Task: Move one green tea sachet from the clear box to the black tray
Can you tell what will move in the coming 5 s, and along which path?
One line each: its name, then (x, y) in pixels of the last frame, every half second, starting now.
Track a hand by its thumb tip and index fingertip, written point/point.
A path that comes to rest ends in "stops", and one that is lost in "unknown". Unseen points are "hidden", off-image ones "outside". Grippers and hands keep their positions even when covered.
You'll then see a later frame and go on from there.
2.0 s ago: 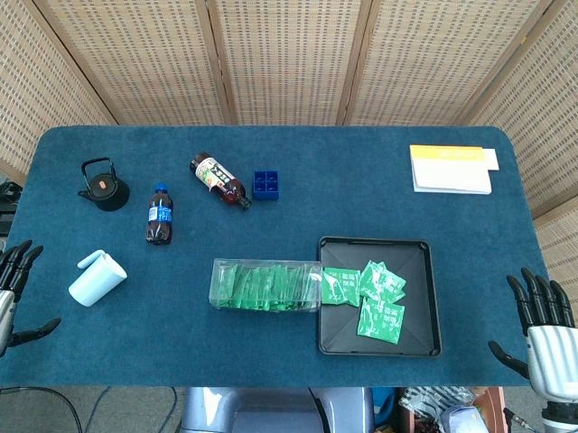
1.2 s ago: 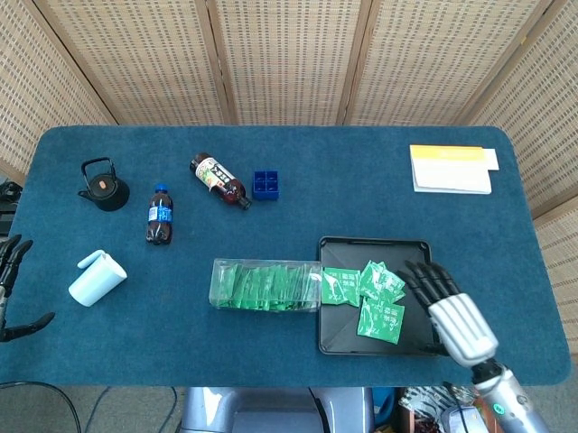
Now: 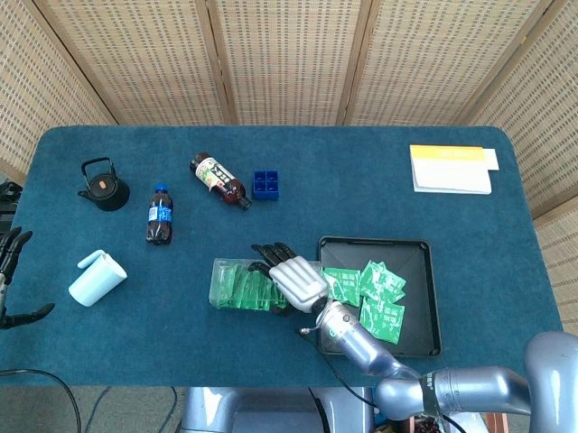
clear plastic box with hinged lid: (266, 285) (265, 285) (262, 282) (263, 273) (264, 273) (265, 264) stops
right robot hand: (272, 309)/(249, 269) (275, 303)/(258, 270) (272, 266)/(261, 246) (284, 243)/(277, 229) (292, 235)/(286, 226) (291, 257)/(283, 205) (281, 275)/(264, 232) (278, 284)/(261, 259) (276, 287)/(262, 269) stops

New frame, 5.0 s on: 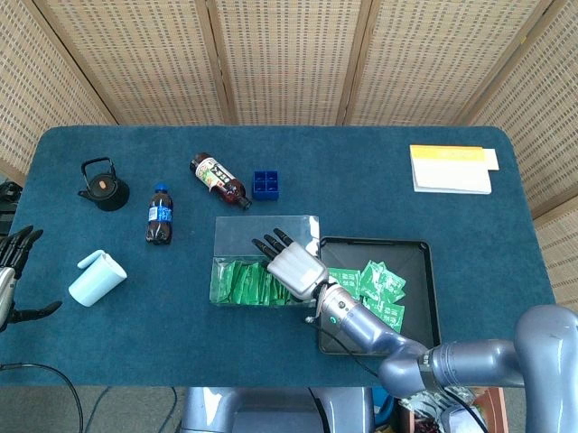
green tea sachet: hidden hidden hidden hidden hidden hidden (296, 282) (294, 282) (300, 278) (334, 272) (361, 287)
right robot hand: (275, 285)/(266, 272) (276, 284)/(267, 272) (280, 284)/(271, 272) (286, 283)/(278, 272) (290, 281)/(283, 272) (293, 280)/(287, 272) (295, 279)/(289, 272) (293, 277)/(287, 270) (297, 271)/(290, 263) (332, 265)/(325, 256) (360, 282)/(353, 272)

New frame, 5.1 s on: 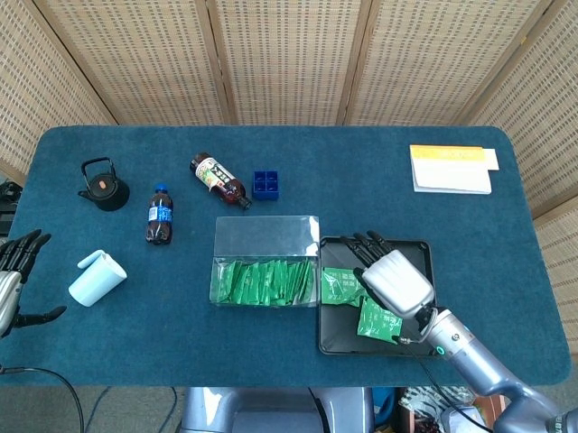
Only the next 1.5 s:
green tea sachet: (366, 291) (371, 295) (357, 303) (354, 305)
left robot hand: (66, 307)/(51, 235) (68, 308)/(52, 236) (66, 309)/(51, 237) (60, 313)/(40, 242)
right robot hand: (364, 286)/(357, 276) (372, 290)/(366, 281) (386, 290)/(365, 258) (438, 315)/(436, 257)

